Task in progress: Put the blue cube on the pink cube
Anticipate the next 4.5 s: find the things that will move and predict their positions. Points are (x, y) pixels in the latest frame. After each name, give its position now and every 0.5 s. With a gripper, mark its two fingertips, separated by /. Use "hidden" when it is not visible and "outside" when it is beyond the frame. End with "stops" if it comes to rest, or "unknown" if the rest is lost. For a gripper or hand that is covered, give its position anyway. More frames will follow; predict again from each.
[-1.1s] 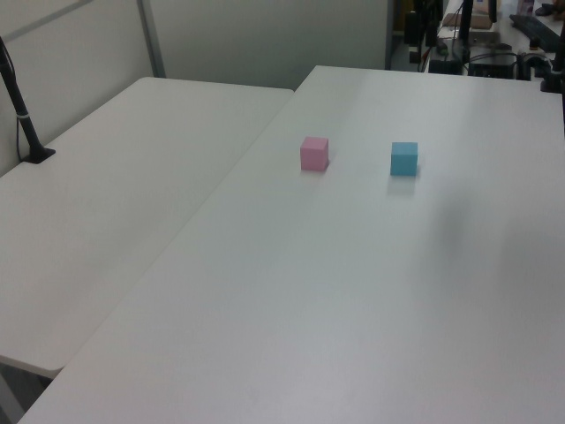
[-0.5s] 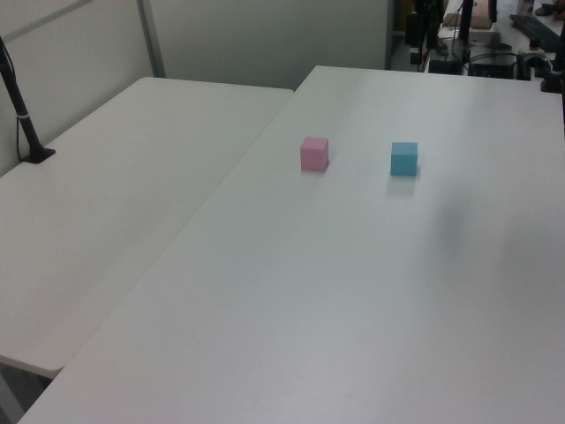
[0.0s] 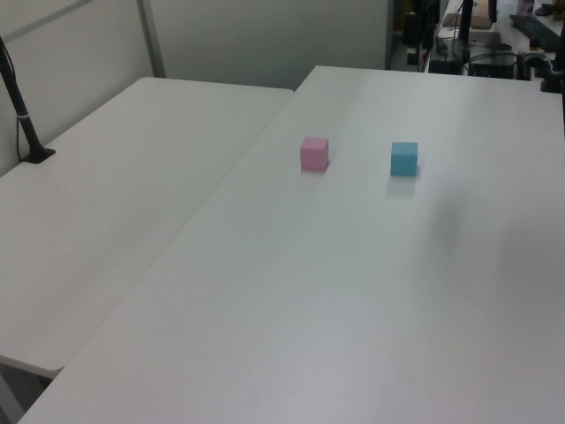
blue cube: (404, 159) (404, 159) (404, 159) (404, 159) (383, 134) (345, 121) (321, 126) (310, 132) stops
gripper: (427, 50)/(414, 65) (406, 97)/(396, 114) (414, 134)/(413, 153) (408, 144)/(407, 164) (390, 138)/(387, 149) (349, 106)/(342, 115) (323, 126)/(314, 137) (323, 123)/(308, 140) (341, 84)/(323, 98) (427, 60)/(413, 76)

